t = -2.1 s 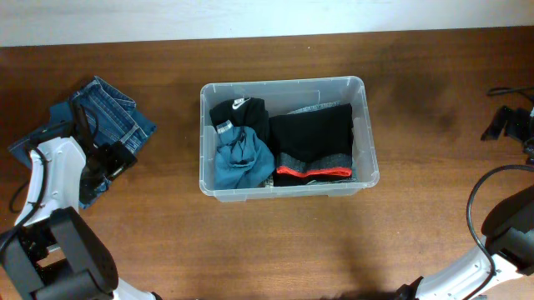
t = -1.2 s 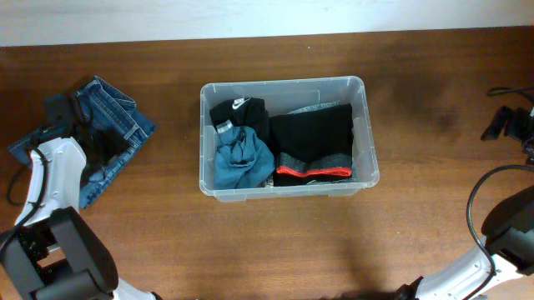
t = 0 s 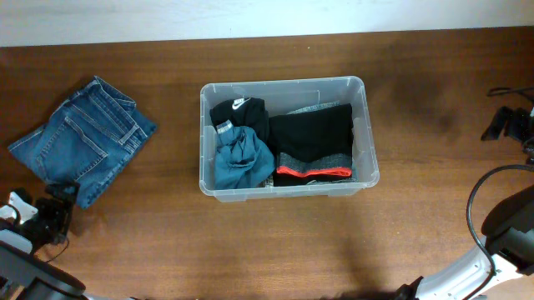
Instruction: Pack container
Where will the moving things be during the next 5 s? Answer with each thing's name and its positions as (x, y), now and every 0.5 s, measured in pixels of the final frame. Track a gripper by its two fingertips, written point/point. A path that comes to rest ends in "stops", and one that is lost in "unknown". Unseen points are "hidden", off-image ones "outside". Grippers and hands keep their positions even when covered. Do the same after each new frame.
folded blue jeans: (86, 140) (86, 140) (88, 134) (89, 133) (84, 160) (86, 161) (87, 163) (90, 154) (88, 132) (204, 94) (320, 57)
robot's left gripper: (70, 213)/(78, 184) (75, 195)/(82, 168) (81, 185)/(81, 172) (83, 180)/(82, 178) (67, 208)/(67, 194) (91, 223)/(98, 187) (86, 216)/(95, 184) (94, 195)/(94, 193) (64, 118)/(66, 116) (161, 34)/(165, 37) (301, 33)/(302, 37)

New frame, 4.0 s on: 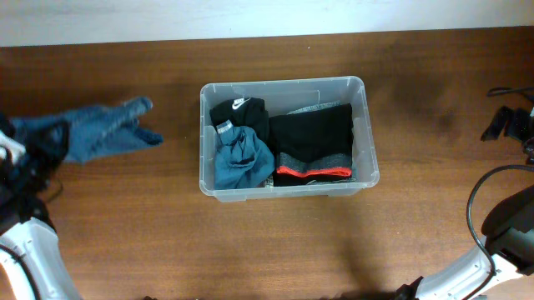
folded blue jeans: (88, 132) (204, 94) (320, 57) (338, 72) (349, 87) (337, 100) (319, 116) (304, 123) (290, 130) (280, 135) (276, 137)
robot's left gripper: (64, 118)/(66, 116) (161, 34)/(165, 37) (301, 33)/(302, 37) (331, 64)/(330, 67) (345, 60)/(345, 63) (333, 81)/(334, 83) (298, 94)/(302, 95) (256, 114)/(261, 115) (244, 130)/(249, 131) (229, 149)/(252, 149) (222, 144)/(242, 144)

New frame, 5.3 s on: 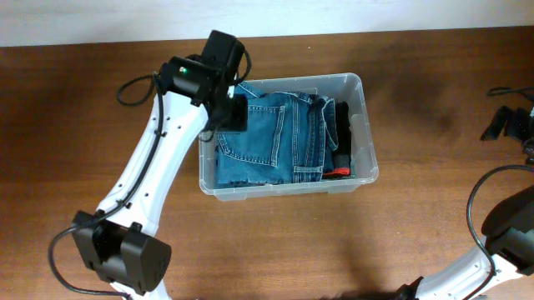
robot's left gripper: (220, 120)/(240, 120) (243, 101)/(243, 101) (242, 117)/(242, 117) (295, 100)/(295, 100) (310, 136)/(310, 136) (215, 91)/(224, 91) (40, 167)/(106, 145) (36, 174)/(107, 150) stops
robot's right gripper: (482, 138)/(521, 160) (482, 138)/(521, 160) (482, 138)/(521, 160) (482, 138)/(521, 160) (482, 138)/(521, 160) (482, 138)/(521, 160) (482, 138)/(521, 160) (482, 138)/(521, 160) (454, 118)/(497, 131) (347, 165)/(394, 130) (430, 275)/(491, 234)

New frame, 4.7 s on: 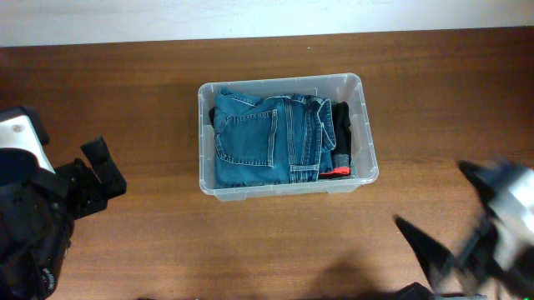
robot's left gripper: (36, 174)/(106, 150) (36, 174)/(106, 150) (35, 174)/(106, 150) (36, 175)/(106, 151) (39, 192)/(109, 170) (39, 192)/(109, 170) (39, 192)/(109, 170) (26, 235)/(97, 211) (67, 249)/(120, 226) (109, 187)/(153, 180) (123, 191)/(170, 186)
robot's right gripper: (396, 219)/(452, 173) (402, 241)/(459, 213) (371, 183)/(423, 165) (369, 179)/(419, 164) (358, 185)/(402, 172) (358, 189)/(401, 177) stops

